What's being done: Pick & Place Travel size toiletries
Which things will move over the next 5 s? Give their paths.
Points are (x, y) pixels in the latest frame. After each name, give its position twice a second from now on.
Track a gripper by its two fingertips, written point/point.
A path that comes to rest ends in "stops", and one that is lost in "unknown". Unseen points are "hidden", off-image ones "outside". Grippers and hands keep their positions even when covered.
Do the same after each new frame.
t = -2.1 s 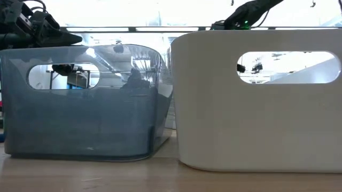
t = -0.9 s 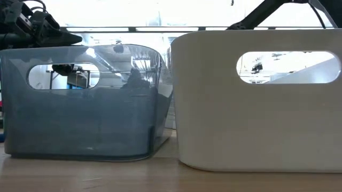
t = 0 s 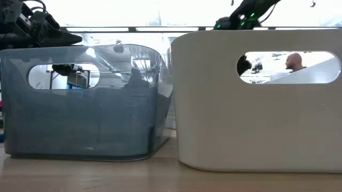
robot's right gripper: (222, 82)/(230, 86) (243, 78)/(247, 84) (242, 65)/(237, 74) (277, 61)/(266, 78) (341, 70)/(327, 83) outside outside outside outside outside outside

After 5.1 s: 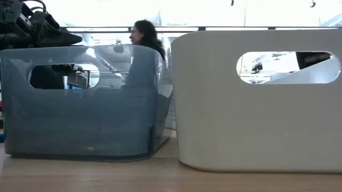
white plastic bin: (262, 100) (262, 100) (262, 100) (262, 100) (262, 100) (262, 100) (264, 101) (265, 101) (267, 102) (269, 103) (270, 104)
dark blue razor: hidden hidden hidden (312, 9) (228, 34) hidden hidden hidden hidden hidden hidden
robot's right gripper: outside outside outside outside (190, 31)/(189, 34) (195, 67)/(195, 69) (209, 86)/(208, 88) (216, 101)/(215, 102) (215, 107)/(213, 110) (220, 98)/(216, 105) (234, 83)/(228, 90)

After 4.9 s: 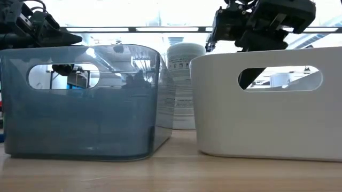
robot's right gripper: (229, 88)/(224, 94) (251, 54)/(246, 61) (294, 65)/(293, 69) (314, 100)/(319, 101) (313, 118)/(323, 117) (317, 126)/(332, 124) (314, 127)/(323, 126) (317, 130)/(322, 129) (309, 129)/(321, 128) (304, 130)/(321, 128) (304, 136)/(316, 136)

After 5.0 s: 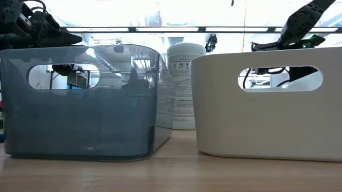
dark blue razor: hidden hidden hidden hidden hidden hidden (271, 81) (260, 60) (252, 63) (243, 67) (242, 86)
robot's right gripper: (304, 136)/(316, 136) (305, 135)/(308, 135) (302, 133)/(306, 133) (311, 133)/(313, 133) (317, 133)/(316, 134) (313, 120)/(312, 121) (288, 91)/(287, 92) (262, 50)/(261, 51) (247, 46)/(245, 49) (247, 67)/(244, 70) (248, 94)/(247, 95)

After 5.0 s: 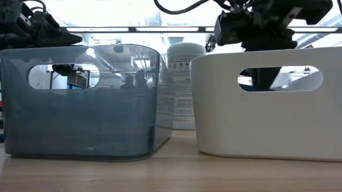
robot's right gripper: (248, 94)/(247, 95) (260, 113)/(258, 114) (257, 108)/(255, 109) (260, 96)/(254, 102) (288, 62)/(277, 74) outside outside outside outside outside outside

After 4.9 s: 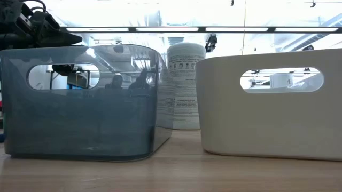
green travel-size bottle: hidden hidden hidden hidden (270, 2) (248, 5) (212, 10) (176, 15) (176, 14) (177, 15) (178, 17)
robot's left gripper: (86, 50)/(80, 42) (86, 50)/(80, 42) (86, 50)/(80, 42) (86, 50)/(80, 42) (86, 50)/(80, 42) (86, 50)/(80, 42) (86, 50)/(80, 42) (90, 39)/(88, 27) (112, 21)/(112, 9) (144, 10)/outside (162, 9)/outside
robot's right gripper: outside outside outside outside outside/(288, 17) outside/(196, 17) outside/(180, 13) (175, 23)/(178, 33) (173, 20)/(176, 30) (177, 22)/(179, 31) (178, 26)/(180, 34)

